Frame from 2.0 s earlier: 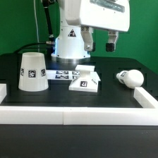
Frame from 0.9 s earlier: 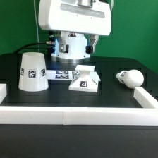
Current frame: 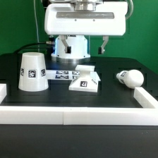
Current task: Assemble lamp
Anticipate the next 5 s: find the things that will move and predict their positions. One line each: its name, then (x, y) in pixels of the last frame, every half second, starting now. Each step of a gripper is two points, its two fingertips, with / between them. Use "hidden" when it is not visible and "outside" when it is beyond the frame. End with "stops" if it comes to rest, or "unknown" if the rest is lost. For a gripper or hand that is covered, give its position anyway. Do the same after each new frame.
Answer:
white lamp base: (84, 80) (84, 80) (84, 80) (84, 80) (84, 80) (85, 81) (86, 82) (101, 90) (116, 96) (125, 99) (126, 100)
gripper: (70, 53)/(97, 54) (72, 54)/(98, 54) (71, 59)/(95, 60) (73, 66)/(96, 66) (73, 70)/(96, 70) (76, 70)/(94, 71) (78, 72)/(96, 72) (89, 79)/(109, 78) (109, 87)/(130, 85) (119, 91)/(141, 89) (119, 92)/(142, 90)

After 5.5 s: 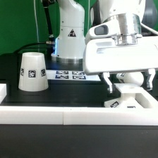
gripper: (116, 92)/(145, 90) (119, 68)/(146, 67) (119, 64)/(144, 62) (120, 66)/(144, 64) (123, 67)/(144, 63) (128, 67)/(147, 63) (127, 69)/(146, 64) (127, 75)/(146, 70) (126, 81)/(144, 75) (124, 84)/(142, 78) (125, 84)/(140, 79)

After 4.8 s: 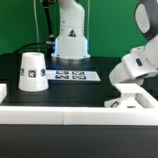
white light bulb: (131, 79) (128, 77) (120, 56) (121, 60) (118, 55) (116, 50) (115, 47) (119, 47) (130, 48) (132, 53) (134, 58)
gripper: (125, 84)/(140, 79) (122, 83)/(137, 77) (113, 62)/(130, 55) (112, 65)/(130, 58) (109, 52)/(128, 47) (108, 51)/(128, 47) (106, 47)/(127, 45) (104, 38)/(126, 39) (121, 45)/(143, 45) (124, 49)/(145, 49) (125, 55)/(146, 54)

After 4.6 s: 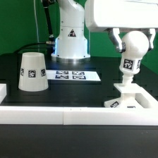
white lamp base: (127, 101) (127, 101) (124, 100) (124, 100) (124, 100) (123, 101) (122, 101) (122, 101) (125, 101) (126, 100) (123, 100)
white light bulb: (133, 55) (135, 59) (134, 60) (134, 57) (131, 56) (128, 57) (129, 58) (131, 58) (135, 59) (134, 61) (131, 63)
gripper: (124, 51)/(145, 51) (126, 55)/(147, 54) (126, 56)/(148, 56) (129, 54)/(151, 55) (121, 48)/(142, 50) (122, 52)/(143, 54) (118, 51)/(141, 54) (120, 52)/(143, 54) (129, 53)/(150, 55) (127, 54)/(149, 56) (122, 59)/(144, 61)

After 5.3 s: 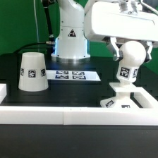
white lamp base: (122, 99) (122, 99) (122, 99) (122, 99) (122, 99) (123, 99) (123, 99) (124, 100) (128, 100) (131, 101) (131, 101)
white light bulb: (130, 64) (128, 65) (128, 65) (127, 65) (128, 65) (130, 65) (130, 65) (129, 65) (131, 65) (132, 65) (133, 66)
gripper: (122, 59)/(144, 61) (119, 61)/(145, 63) (118, 51)/(144, 53) (116, 48)/(142, 51) (119, 59)/(145, 57) (117, 61)/(143, 58) (118, 61)/(141, 58) (118, 60)/(141, 58) (116, 61)/(143, 58) (121, 61)/(147, 58) (125, 62)/(147, 59)

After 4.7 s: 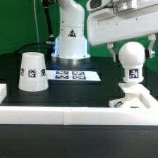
white light bulb: (133, 65) (134, 66) (134, 66) (134, 66) (135, 66) (138, 66) (140, 66) (137, 66) (137, 67) (138, 67) (135, 67)
gripper: (122, 62)/(147, 58) (126, 62)/(146, 60) (129, 62)/(145, 60) (129, 62)/(151, 59) (126, 62)/(157, 58) (127, 62)/outside (128, 62)/(155, 58) (133, 61)/(149, 60) (139, 61)/(145, 62) (148, 59)/(141, 61) (146, 60)/(139, 61)

